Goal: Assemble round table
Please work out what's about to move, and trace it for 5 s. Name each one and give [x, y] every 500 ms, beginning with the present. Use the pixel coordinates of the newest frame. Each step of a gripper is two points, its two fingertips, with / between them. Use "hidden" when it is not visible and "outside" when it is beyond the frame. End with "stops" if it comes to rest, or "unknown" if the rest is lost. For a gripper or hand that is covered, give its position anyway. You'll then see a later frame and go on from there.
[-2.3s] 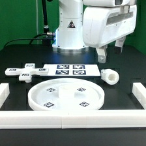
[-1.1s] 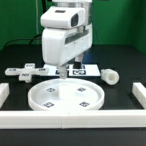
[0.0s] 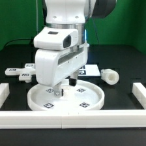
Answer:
white round tabletop: [66, 97] [66, 97] [66, 97] [67, 96] [67, 96] [74, 98] [85, 98] [92, 98] [96, 98] [100, 98] [101, 98]
gripper: [60, 95]/[71, 86] [65, 89]/[75, 80] [62, 95]/[72, 85] [61, 98]/[71, 89] [63, 96]/[70, 90] [69, 98]/[75, 92] [82, 99]/[87, 92] [89, 99]/[95, 92] [96, 99]/[101, 92] [98, 99]/[103, 92] [93, 88]/[102, 78]

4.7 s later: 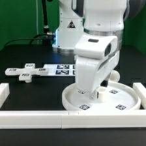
gripper: [96, 97]/[103, 89] [92, 77]/[102, 67] [94, 63]/[109, 57] [91, 63]/[110, 59] [101, 65]/[125, 65] [102, 68]/[125, 67] [103, 71]/[124, 70] [99, 70]/[120, 69] [100, 73]/[121, 72] [101, 77]/[121, 76] [104, 78]/[118, 77]

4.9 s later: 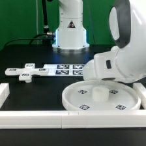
white cylindrical table leg: [110, 76] [110, 72] [110, 58] [110, 57] [105, 59] [101, 61] [100, 64] [104, 69] [104, 72] [104, 76] [103, 76]
gripper: [103, 78]/[119, 77] [105, 77]/[117, 77] [103, 55]/[117, 53] [105, 58]/[119, 57] [102, 53]/[116, 51] [96, 55]/[111, 53] [93, 57]/[108, 56] [97, 63]/[112, 61] [97, 66]/[112, 64] [97, 70]/[112, 69] [95, 71]/[112, 70]

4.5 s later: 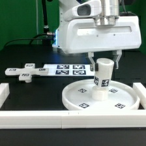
white cylindrical table leg: [104, 76] [103, 76] [102, 77] [102, 77] stops
gripper: [97, 70]/[112, 69] [95, 71]/[112, 70] [88, 66]/[112, 64] [87, 58]/[111, 56] [88, 64]/[112, 60] [90, 68]/[113, 63] [90, 70]/[113, 66] [95, 70]/[109, 67] [94, 69]/[110, 67] [94, 68]/[109, 69] [95, 67]/[109, 70]

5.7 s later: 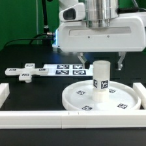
gripper: [89, 68]/[115, 69] [90, 68]/[115, 66] [94, 71]/[112, 66] [101, 74]/[108, 67] [103, 74]/[103, 67] [102, 73]/[103, 68] [99, 72]/[107, 68] [97, 72]/[111, 69] [94, 71]/[111, 71] [93, 71]/[109, 71] [95, 70]/[106, 73]

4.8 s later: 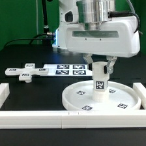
gripper: [94, 70]/[107, 72] [97, 70]/[105, 73] [95, 69]/[108, 74] [91, 71]/[112, 73] [93, 71]/[120, 70] [93, 73]/[118, 68] [95, 74]/[112, 67] [99, 75]/[106, 67] [107, 78]/[104, 69] [107, 77]/[101, 70] [105, 76]/[102, 71]

